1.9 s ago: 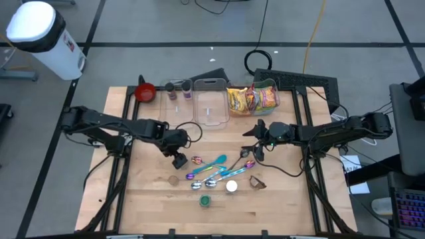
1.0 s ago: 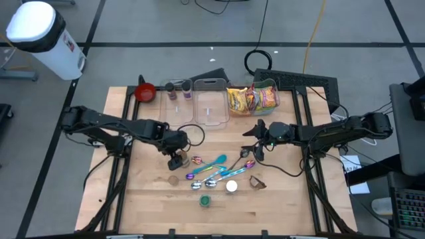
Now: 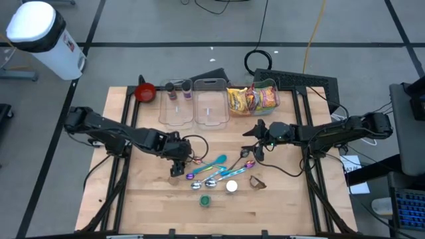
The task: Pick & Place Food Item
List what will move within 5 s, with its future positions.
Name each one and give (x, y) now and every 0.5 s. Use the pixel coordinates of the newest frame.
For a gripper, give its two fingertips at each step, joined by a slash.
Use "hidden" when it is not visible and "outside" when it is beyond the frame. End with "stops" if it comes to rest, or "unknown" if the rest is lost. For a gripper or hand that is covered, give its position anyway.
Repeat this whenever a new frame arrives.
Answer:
spice jar with white label: (182, 161) (167, 161) (160, 159) (158, 161) (159, 165) (169, 161) (197, 147) (217, 138) (217, 140) stops
robot's left gripper: (183, 150)/(184, 164) (182, 150)/(183, 163) (161, 148)/(170, 157) (151, 153)/(162, 159) (156, 158)/(166, 164) (170, 153)/(176, 162) (206, 142)/(208, 154) (222, 132)/(223, 145) (217, 136)/(219, 148) stops
robot's right gripper: (241, 147)/(242, 136) (241, 147)/(242, 136) (241, 147)/(242, 136) (241, 147)/(242, 136) (241, 147)/(242, 136) (241, 146)/(242, 135) (239, 145)/(240, 134) (232, 144)/(232, 131) (225, 143)/(226, 129) (219, 151)/(218, 134) (219, 149)/(217, 135)

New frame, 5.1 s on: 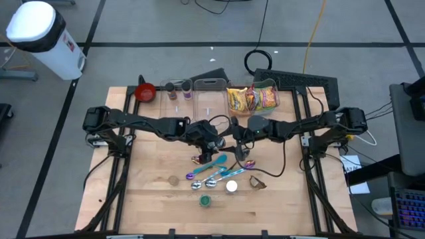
spice jar with white label: (216, 143) (218, 145) (226, 133) (231, 128) (235, 123) (239, 119) (240, 119) (240, 121) (240, 121) (238, 125) (236, 129)
robot's left gripper: (217, 140)/(218, 151) (217, 137)/(219, 154) (215, 125)/(216, 142) (212, 105)/(214, 121) (212, 105)/(214, 122) (213, 112)/(215, 129) (215, 105)/(220, 121) (220, 110)/(223, 127) (220, 111)/(223, 127) (223, 113)/(227, 130) (231, 119)/(233, 139)
robot's right gripper: (219, 149)/(217, 137) (221, 150)/(219, 138) (233, 139)/(233, 127) (249, 124)/(250, 113) (246, 126)/(248, 114) (246, 126)/(248, 114) (248, 127)/(249, 115) (248, 127)/(249, 115) (248, 128)/(248, 116) (247, 130)/(247, 118) (247, 135)/(245, 123)

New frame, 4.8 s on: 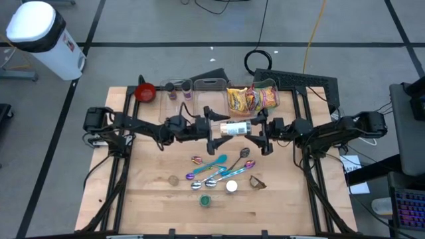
spice jar with white label: (236, 128) (237, 129) (238, 130) (219, 118) (182, 99) (171, 97) (175, 94) (182, 96) (185, 99) stops
robot's left gripper: (230, 118)/(233, 136) (230, 121)/(232, 141) (231, 124)/(232, 138) (213, 110)/(217, 124) (169, 92)/(178, 100) (164, 101)/(173, 106) (166, 94)/(174, 100) (176, 97)/(183, 103) (181, 99)/(188, 105) (181, 95)/(189, 104) (176, 101)/(184, 111)

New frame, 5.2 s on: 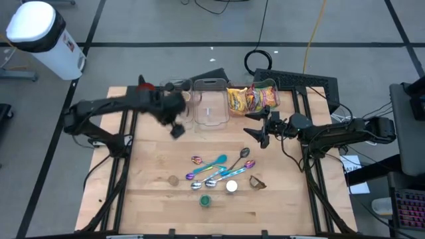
robot's left gripper: (173, 121)/(181, 132) (164, 161)/(172, 171) (168, 168)/(176, 177) (170, 176)/(177, 185) (171, 177)/(176, 184) (169, 170)/(173, 176) (174, 129)/(177, 136) (166, 100)/(170, 105) (170, 95)/(174, 100) (167, 100)/(171, 103) (169, 103)/(173, 107)

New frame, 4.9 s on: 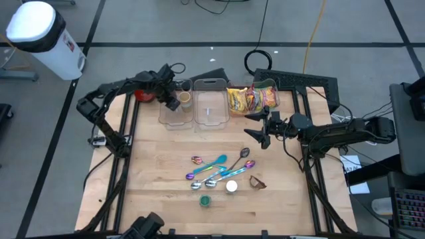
brown snack packet: (257, 183) (257, 183) (257, 183) (257, 183) (257, 183) (257, 183) (257, 183) (257, 183) (255, 184) (249, 181) (247, 177)
robot's left gripper: (168, 104)/(172, 107) (169, 103)/(174, 107) (167, 96)/(177, 104) (178, 87)/(188, 97) (207, 110)/(211, 125) (216, 119)/(218, 136) (215, 114)/(218, 130) (214, 112)/(220, 127) (218, 113)/(225, 127) (220, 117)/(227, 131) (220, 117)/(226, 131)
robot's right gripper: (244, 128)/(245, 116) (244, 128)/(245, 116) (244, 128)/(245, 116) (244, 129)/(245, 116) (244, 129)/(244, 116) (252, 144)/(248, 130) (269, 174)/(267, 162) (270, 185)/(267, 173) (263, 199)/(259, 185) (252, 185)/(253, 170) (250, 180)/(251, 166)

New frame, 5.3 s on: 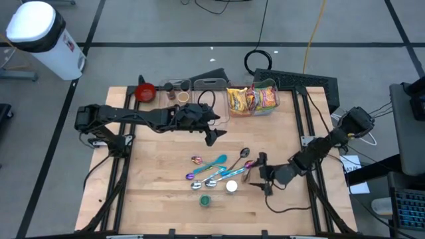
brown snack packet: (246, 177) (246, 189) (246, 189) (246, 190) (246, 172) (245, 150) (238, 138) (235, 139) stops
robot's left gripper: (220, 117)/(227, 131) (220, 117)/(227, 131) (220, 117)/(227, 131) (220, 117)/(227, 131) (221, 120)/(227, 133) (222, 117)/(228, 132) (225, 115)/(231, 130) (225, 115)/(231, 131) (229, 126)/(234, 142) (229, 126)/(233, 138) (231, 133)/(232, 136)
robot's right gripper: (248, 183)/(247, 169) (255, 198)/(249, 184) (251, 194)/(246, 180) (248, 193)/(245, 183) (250, 186)/(250, 185) (245, 147)/(245, 146) (238, 142)/(238, 141) (235, 140)/(235, 140) stops

